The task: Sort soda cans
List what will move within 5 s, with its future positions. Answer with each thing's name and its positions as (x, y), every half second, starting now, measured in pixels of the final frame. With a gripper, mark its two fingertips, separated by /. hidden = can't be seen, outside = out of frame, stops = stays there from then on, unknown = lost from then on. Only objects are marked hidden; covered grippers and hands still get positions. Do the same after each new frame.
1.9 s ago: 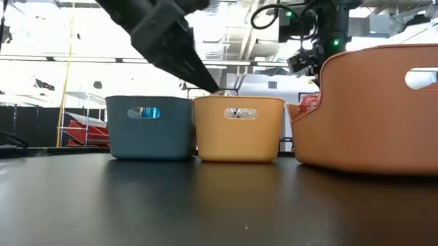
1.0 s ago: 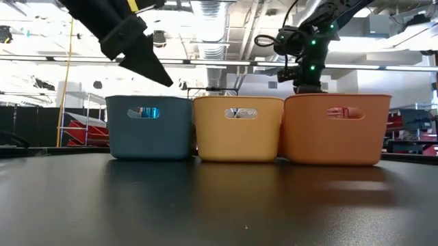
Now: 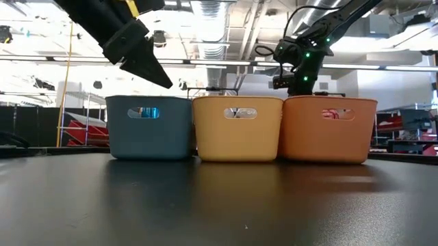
left gripper: (170, 87)/(172, 85) (170, 87)/(172, 85) (171, 82)/(174, 80) (183, 54)/(185, 52) (208, 8)/(209, 5) (210, 38)/(211, 36) (170, 23)/(171, 22) (152, 23)/(153, 23) (144, 36)/(146, 36) (134, 39)/(135, 39) (132, 50)/(134, 50)
right gripper: (297, 122)/(295, 122) (296, 118)/(291, 117) (299, 64)/(296, 62) (313, 14)/(311, 13) outside outside outside (330, 1)/(328, 1) (337, 1)/(335, 1) (347, 7)/(346, 7) (354, 13)/(352, 14)

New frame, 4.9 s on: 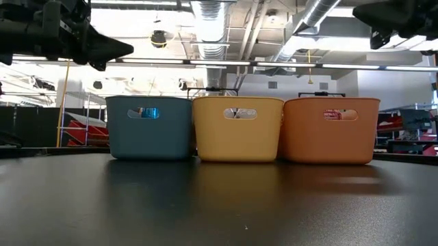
left gripper: (132, 49)/(133, 49) (133, 54)/(134, 54) (130, 56)/(131, 56) (129, 55)/(130, 55) (117, 39)/(119, 39) (113, 42)/(114, 42) (116, 58)/(117, 58) (117, 64)/(119, 64) stops
right gripper: (354, 12)/(352, 12) (353, 18)/(352, 18) (345, 37)/(344, 37) (344, 42)/(342, 42) (343, 47)/(341, 48) (342, 52)/(340, 52) (343, 60)/(341, 60) stops

